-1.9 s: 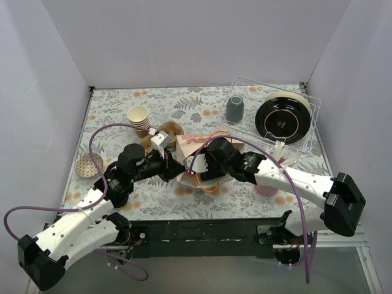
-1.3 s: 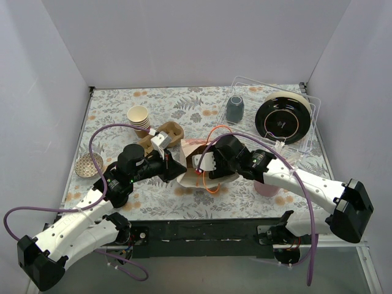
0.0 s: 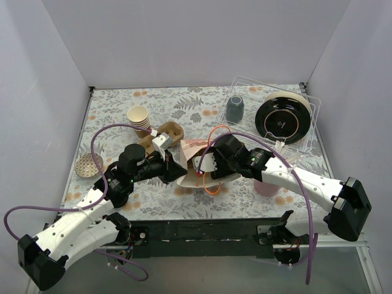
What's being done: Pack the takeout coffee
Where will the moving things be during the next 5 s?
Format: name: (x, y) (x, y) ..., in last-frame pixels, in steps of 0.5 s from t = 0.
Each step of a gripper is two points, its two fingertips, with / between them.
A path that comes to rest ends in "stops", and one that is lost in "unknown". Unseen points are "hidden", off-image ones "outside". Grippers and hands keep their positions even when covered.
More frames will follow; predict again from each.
robot's left gripper: (187, 171)/(187, 172) (187, 171)/(188, 172) (188, 171)/(188, 171) (188, 171)/(188, 171) (188, 169)/(189, 170) (186, 166)/(187, 166) (185, 164)/(186, 164) (182, 161)/(183, 161) (181, 161)/(181, 161) (181, 159)/(182, 159) (182, 157)/(182, 158)
robot's right gripper: (224, 163)/(221, 146) (225, 162)/(222, 145) (225, 162)/(221, 145) (226, 162)/(223, 145) (227, 163)/(223, 146) (228, 162)/(225, 145) (226, 157)/(223, 140) (225, 156)/(222, 139) (223, 156)/(220, 139) (227, 159)/(225, 142) (231, 165)/(230, 148)

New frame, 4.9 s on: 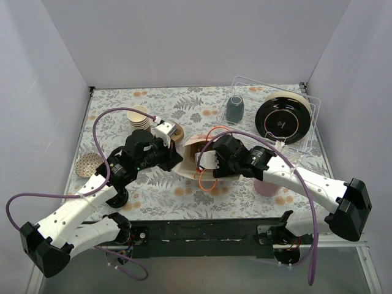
robot's left gripper: (181, 157)/(182, 158) (183, 157)/(184, 157) (185, 162)/(186, 162) (186, 163)/(186, 164) (186, 164)/(187, 164) (186, 164)/(187, 164) (186, 164)/(187, 164) (185, 163)/(186, 164) (185, 162)/(186, 162) stops
robot's right gripper: (230, 163)/(229, 145) (231, 166)/(230, 148) (228, 164)/(227, 148) (227, 164)/(228, 147) (225, 163)/(227, 147) (224, 163)/(226, 147) (223, 162)/(225, 146) (220, 161)/(223, 145) (222, 163)/(225, 146) (227, 170)/(230, 149) (229, 171)/(232, 149)

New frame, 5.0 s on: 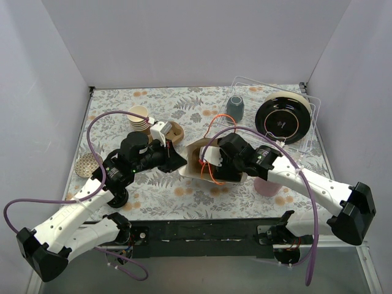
paper bag with orange handles: (213, 159) (212, 159) (212, 158) (212, 157) (212, 155) (211, 153) (211, 155) (211, 155) (211, 154) (211, 153) (210, 149)
robot's left gripper: (186, 160)/(186, 161) (185, 161)/(186, 161) (185, 160)/(186, 160) (185, 159)/(186, 160) (186, 159)/(186, 159) (185, 159)/(186, 160) (184, 160)/(184, 160) (183, 159)/(184, 159) (183, 155)/(185, 155) (180, 147)/(188, 150) (175, 138)/(190, 142)
robot's right gripper: (229, 171)/(232, 149) (227, 171)/(230, 149) (224, 169)/(230, 148) (223, 166)/(231, 146) (220, 163)/(231, 143) (215, 160)/(227, 141) (209, 165)/(221, 146) (209, 163)/(221, 145) (219, 156)/(223, 150) (218, 154)/(222, 148) (214, 145)/(221, 136)

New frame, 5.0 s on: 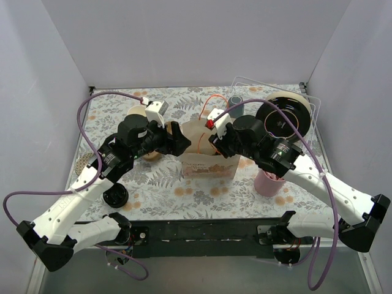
white wrapped straw: hidden hidden (274, 158) (274, 158) hidden hidden hidden (273, 158) (277, 143) (285, 136) (290, 110)
robot's left gripper: (174, 137)/(190, 141) (166, 124)/(189, 130) (163, 116)/(187, 121) (165, 108)/(189, 115) (163, 104)/(187, 111) (157, 100)/(182, 108) (157, 100)/(182, 108) (156, 99)/(182, 107) (155, 98)/(181, 106) stops
robot's right gripper: (214, 144)/(220, 135) (217, 135)/(226, 126) (220, 127)/(232, 118) (250, 122)/(264, 120) (254, 166)/(267, 164) (252, 168)/(265, 165) (260, 163)/(263, 162) (265, 147)/(265, 147) (282, 119)/(282, 119) (294, 126)/(295, 126) (305, 96)/(305, 96)

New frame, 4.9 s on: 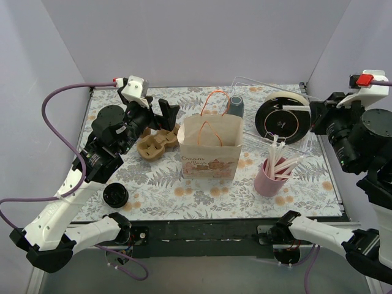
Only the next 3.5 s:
white wrapped straw: (301, 108) (214, 119) (204, 121) (218, 140) (222, 146) stops
robot's left gripper: (152, 97)/(179, 105) (153, 97)/(179, 105) (154, 100)/(180, 107) (152, 101)/(178, 107) (156, 98)/(181, 106) (163, 104)/(185, 109) (154, 115)/(173, 118) (154, 116)/(173, 118)
robot's right gripper: (310, 100)/(310, 100) (232, 102)/(233, 102) (211, 109)/(214, 108) (198, 109)/(205, 106) (214, 96)/(237, 89) (227, 115)/(249, 111) (240, 124)/(261, 122) (240, 125)/(260, 123)

